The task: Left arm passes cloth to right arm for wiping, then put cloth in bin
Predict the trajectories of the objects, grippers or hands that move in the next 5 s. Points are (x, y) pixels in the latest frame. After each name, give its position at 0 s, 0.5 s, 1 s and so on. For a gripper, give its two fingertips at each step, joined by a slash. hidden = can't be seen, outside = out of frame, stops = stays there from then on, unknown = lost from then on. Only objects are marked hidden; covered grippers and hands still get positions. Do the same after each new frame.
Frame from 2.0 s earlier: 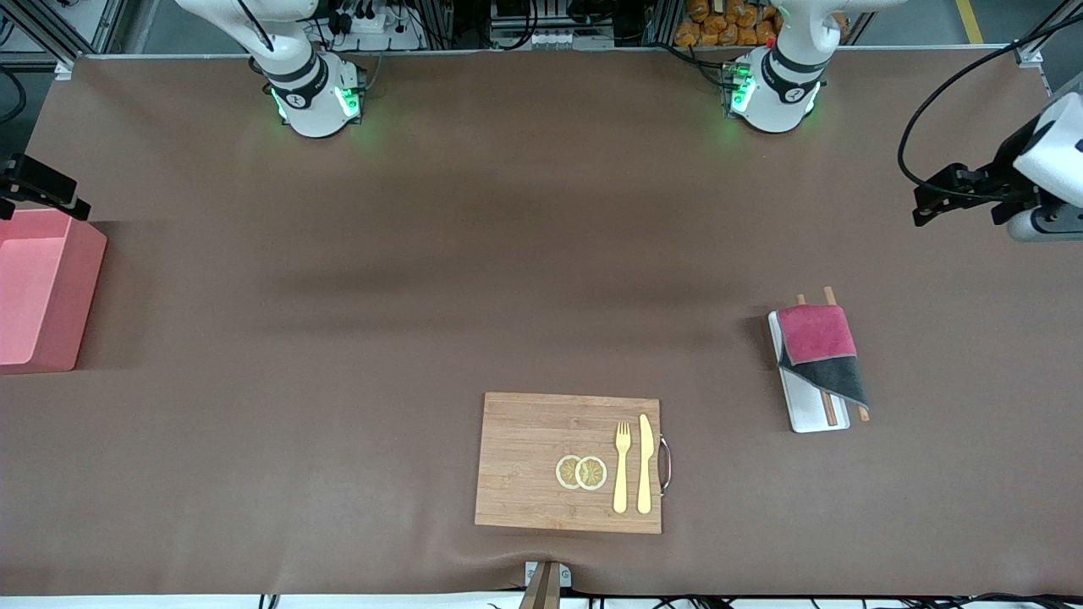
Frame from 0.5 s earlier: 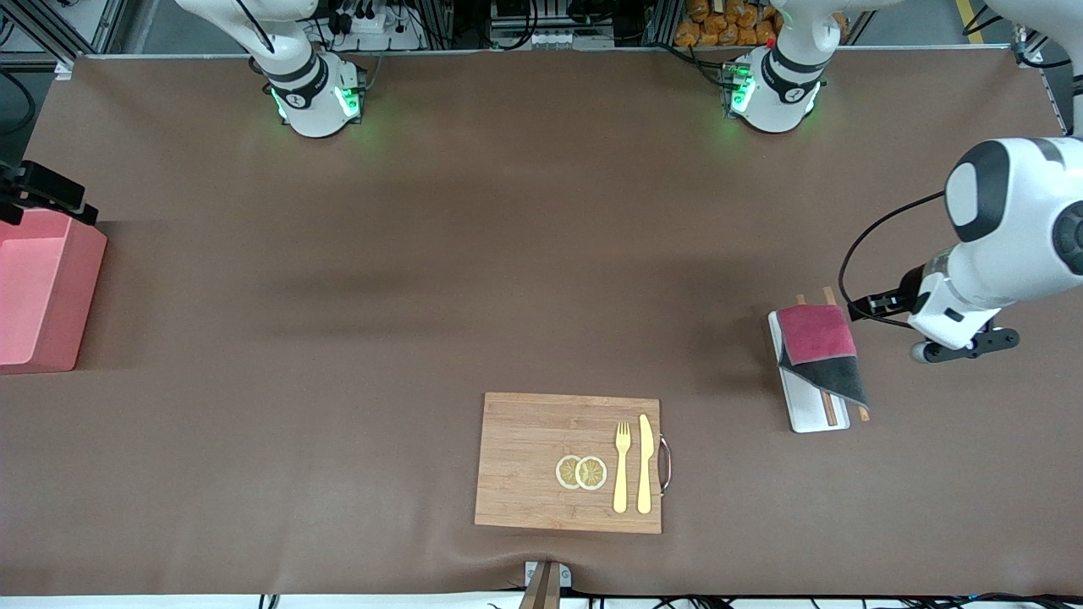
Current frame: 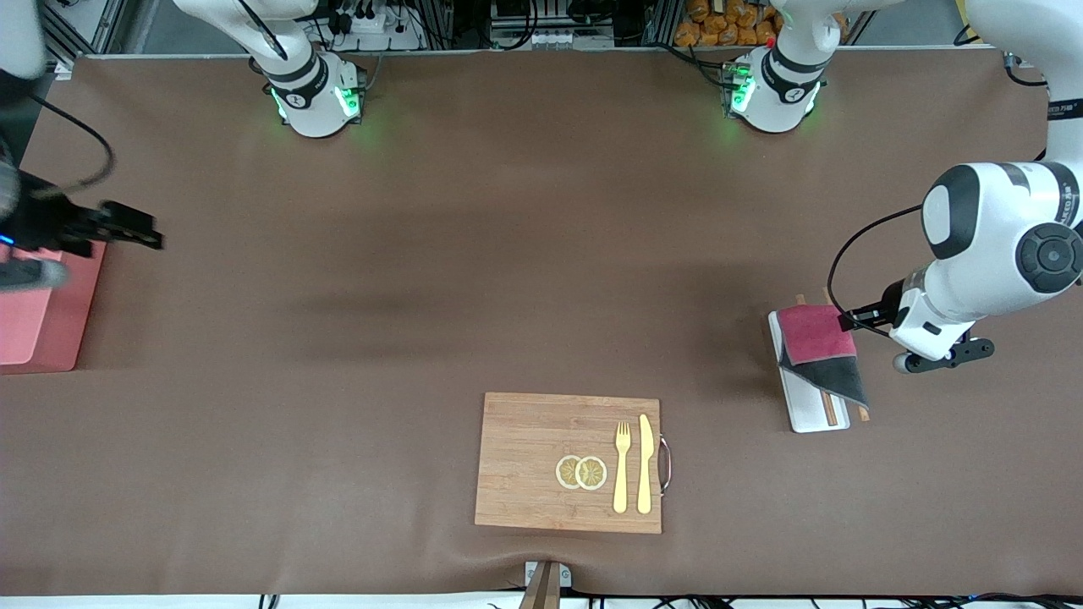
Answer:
pink and grey cloth: (822, 348) (822, 348) (822, 348) (822, 348) (822, 348) (825, 352) (780, 342) (671, 317) (559, 303) (497, 305) (469, 296)
robot's left gripper: (845, 326)/(878, 319) (839, 336)/(868, 329) (838, 338)/(858, 333) (838, 337)/(855, 333) (839, 336)/(849, 334) (844, 337)/(845, 336) (806, 332)/(807, 332) (696, 303)/(697, 303) (548, 280)/(549, 280) (493, 293)/(493, 292) (463, 285)/(464, 284)
robot's right gripper: (99, 252)/(162, 244) (224, 279)/(282, 264) (262, 278)/(317, 264) (290, 267)/(342, 256) (288, 261)/(339, 251) (288, 260)/(340, 249) (288, 258)/(340, 250) (316, 263)/(364, 270) (367, 268)/(409, 286) (384, 267)/(414, 294) (406, 266)/(434, 294)

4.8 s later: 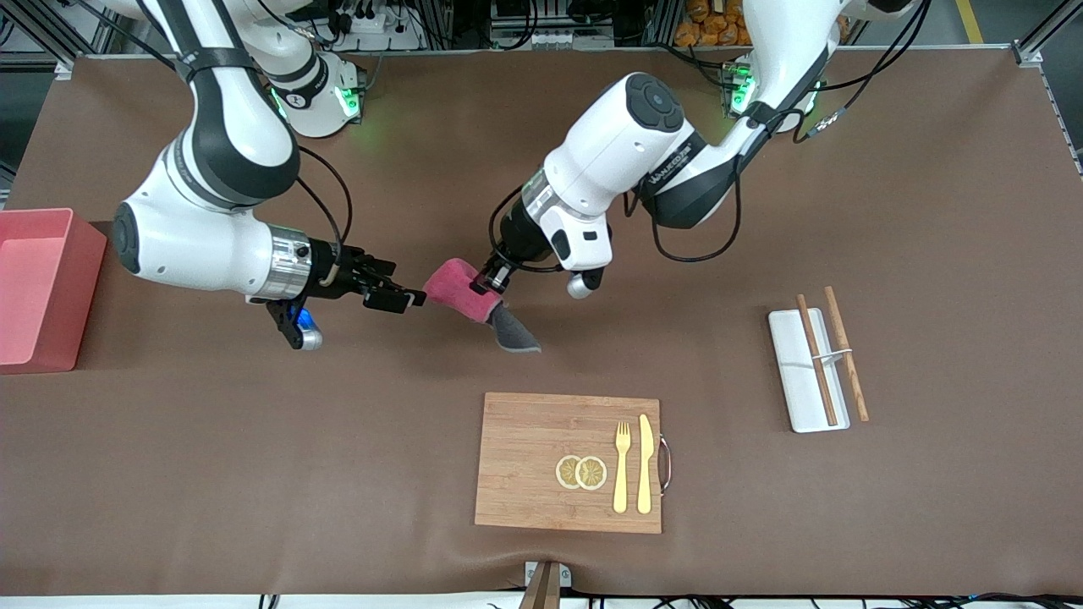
pink and grey cloth: (476, 299) (463, 292) (467, 288) (432, 290) (393, 306) (341, 324) (266, 321) (179, 315) (110, 312) (93, 305) (130, 321)
robot's left gripper: (474, 288)/(475, 287) (453, 281)/(454, 280) (451, 279)/(451, 278) (453, 289)/(457, 279) (544, 302)/(571, 259) (668, 295)/(712, 258) (756, 273)/(812, 246) (809, 263)/(871, 244) (898, 251)/(967, 242) (918, 237)/(990, 230) (924, 236)/(996, 228)
robot's right gripper: (396, 269)/(424, 297) (412, 262)/(441, 290) (442, 263)/(453, 272) (427, 276)/(428, 276) (369, 298)/(370, 298) (305, 319)/(306, 320) (223, 329)/(224, 329) (132, 322)/(133, 322) (26, 313)/(27, 312) (47, 305)/(49, 305) (126, 327)/(127, 326)

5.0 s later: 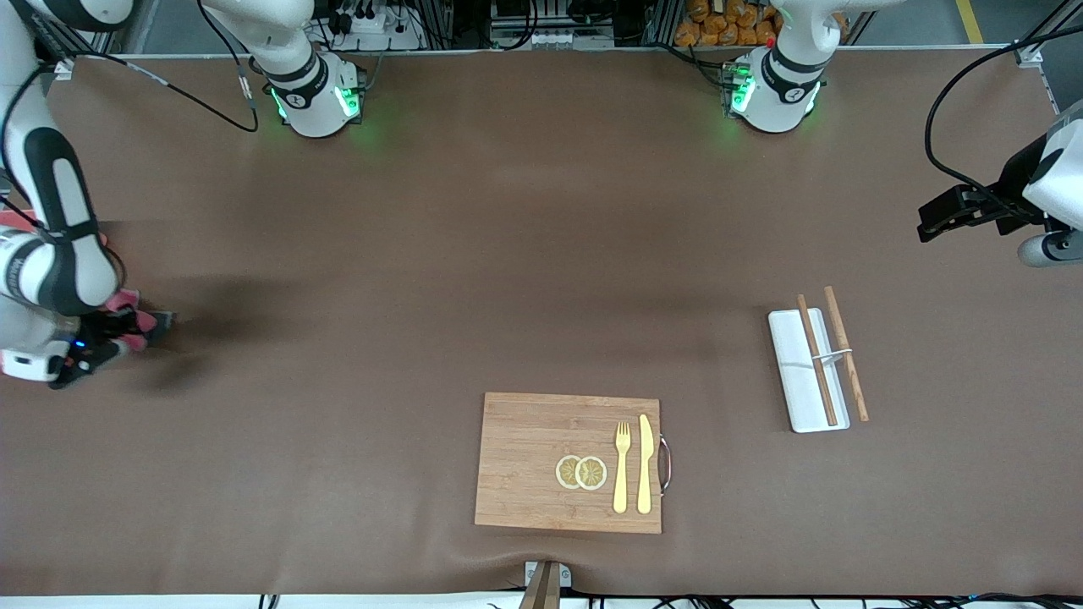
pink and grey cloth: (132, 321) (206, 341) (179, 307) (153, 273) (120, 253) (73, 269) (25, 285) (19, 291) stops
robot's right gripper: (130, 329)/(131, 328) (233, 347)/(234, 346) (304, 339)/(305, 339) (237, 270)/(239, 269) (44, 237)/(46, 236) outside outside outside (10, 280)/(79, 272) (56, 230)/(126, 226) (27, 190)/(96, 192)

